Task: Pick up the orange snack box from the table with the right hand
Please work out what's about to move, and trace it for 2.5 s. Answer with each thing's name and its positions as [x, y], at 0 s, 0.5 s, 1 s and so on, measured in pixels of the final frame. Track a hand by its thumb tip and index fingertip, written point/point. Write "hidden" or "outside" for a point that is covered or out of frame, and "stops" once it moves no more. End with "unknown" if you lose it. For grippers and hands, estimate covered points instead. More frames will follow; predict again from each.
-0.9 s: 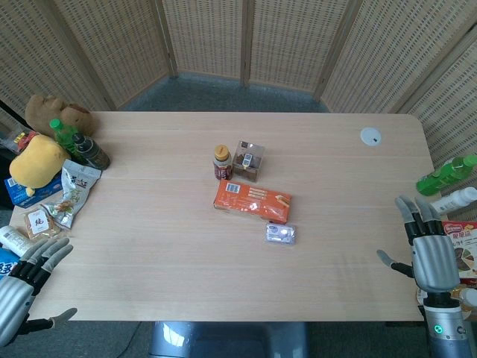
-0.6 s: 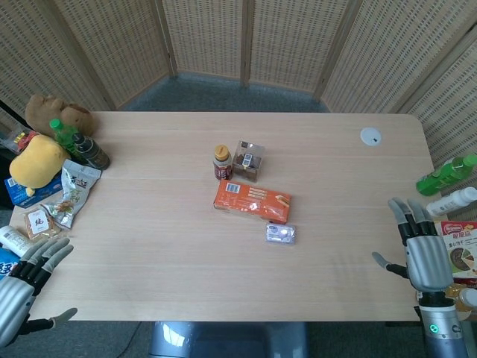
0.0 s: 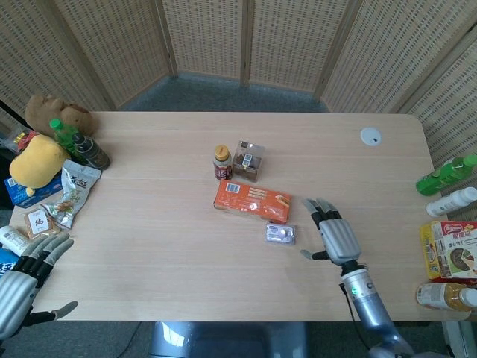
right robot hand: [301, 251]/[303, 200] [273, 236]/[271, 188] [264, 220]/[266, 175] [271, 219]/[275, 175] [270, 218]/[274, 184] [270, 213]/[274, 181]

